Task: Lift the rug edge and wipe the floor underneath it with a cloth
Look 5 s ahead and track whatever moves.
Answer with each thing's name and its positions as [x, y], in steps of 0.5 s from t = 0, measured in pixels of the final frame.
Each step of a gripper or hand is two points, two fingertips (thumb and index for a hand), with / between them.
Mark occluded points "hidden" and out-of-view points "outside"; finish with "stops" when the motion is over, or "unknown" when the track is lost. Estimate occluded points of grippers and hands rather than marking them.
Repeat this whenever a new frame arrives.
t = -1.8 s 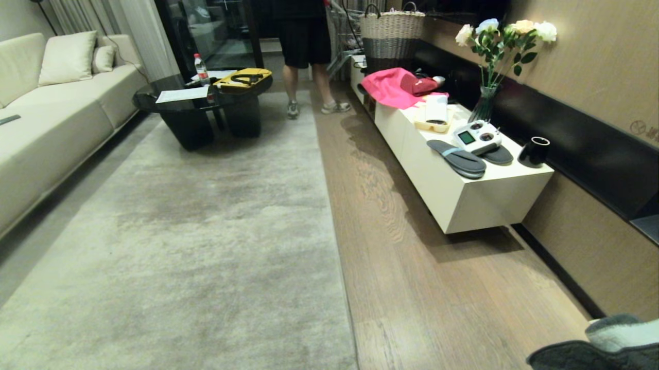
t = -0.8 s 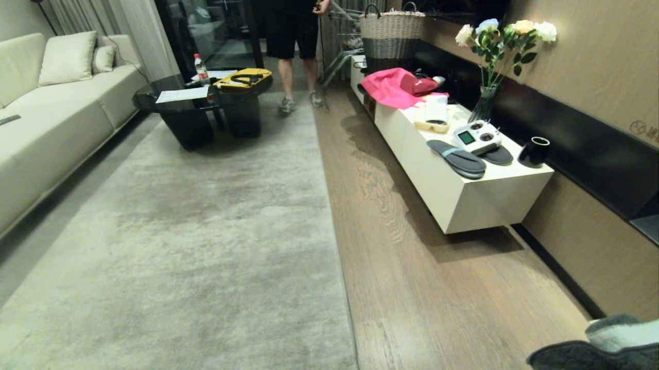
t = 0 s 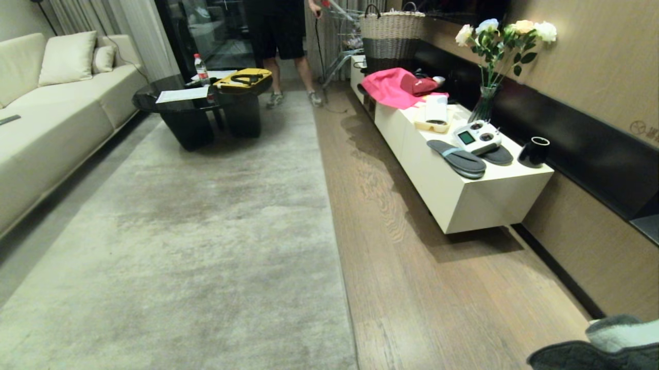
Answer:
black cable: [321, 60] [331, 98] [334, 113] [336, 121] [338, 127] [343, 131] [333, 119] [347, 75] [379, 46] hidden hidden
hand on the left: outside outside [229, 29]/[224, 32] [277, 46]/[275, 51] outside [326, 113]/[324, 117] [330, 105]/[328, 110] [348, 58]/[346, 63] [386, 37]/[384, 42] [391, 36]/[388, 40] outside

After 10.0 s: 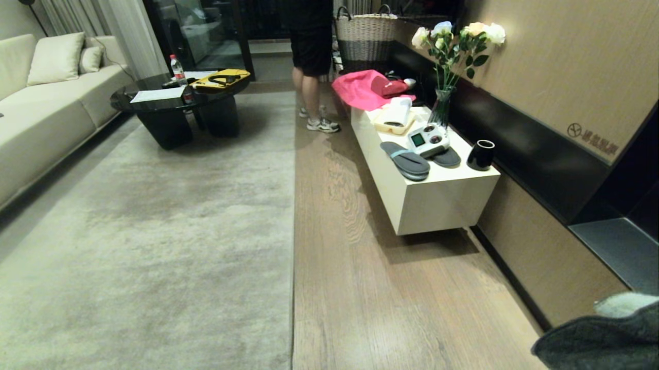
grey and light blue cloth: [608, 339] [563, 278] [508, 271] [497, 282] [489, 288] [488, 287] [489, 288] [487, 288] [477, 298] [467, 310] [460, 318]
robot's right gripper: outside [582, 238]/[584, 237] [511, 251]/[513, 250] [503, 259]/[504, 259] [499, 267]/[501, 268] [496, 264]/[498, 264] [499, 266]/[500, 266] [494, 266]/[506, 267] [489, 266]/[519, 270] [494, 263]/[533, 269] [513, 265]/[561, 273]

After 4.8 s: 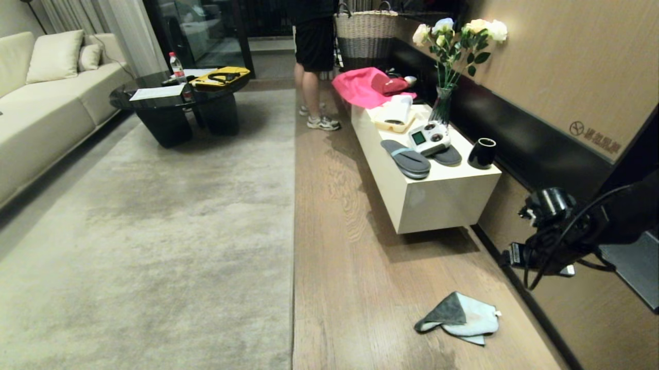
robot's right gripper: [503, 261]/[547, 268] [548, 283]/[582, 286] [614, 290]/[616, 290] [654, 341]/[656, 341] outside outside outside stops

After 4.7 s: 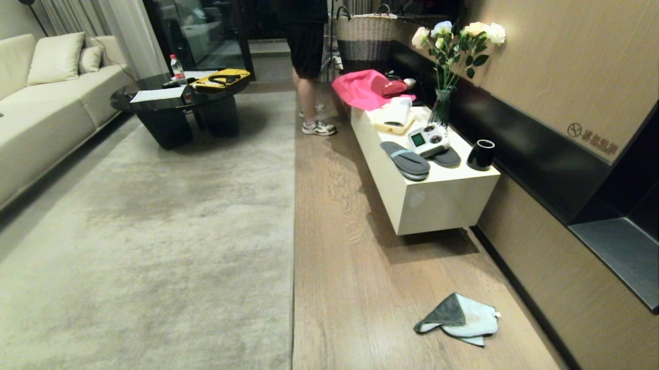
grey and light blue cloth: [460, 318] [456, 324] [452, 331] [448, 338] [443, 344] [440, 348] [437, 351] stops
black cable: hidden hidden hidden hidden [349, 24] [350, 32] [350, 36] [351, 33] [349, 37] [348, 48] [349, 60]
hand on the left: outside outside outside [367, 31]/[366, 36] [341, 0]/[344, 3] [333, 1]/[335, 3] [336, 0]/[338, 2] [349, 8]/[352, 10] [353, 44]/[354, 48] [354, 74]/[351, 79] [349, 60]/[349, 64]

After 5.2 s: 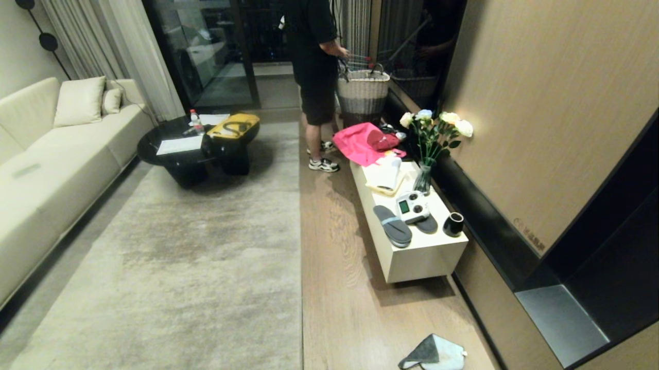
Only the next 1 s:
black cable: [349, 64] [354, 68] [359, 72]
hand on the left: [346, 51]/[347, 55] [352, 56]/[352, 61] [358, 61]/[357, 66]

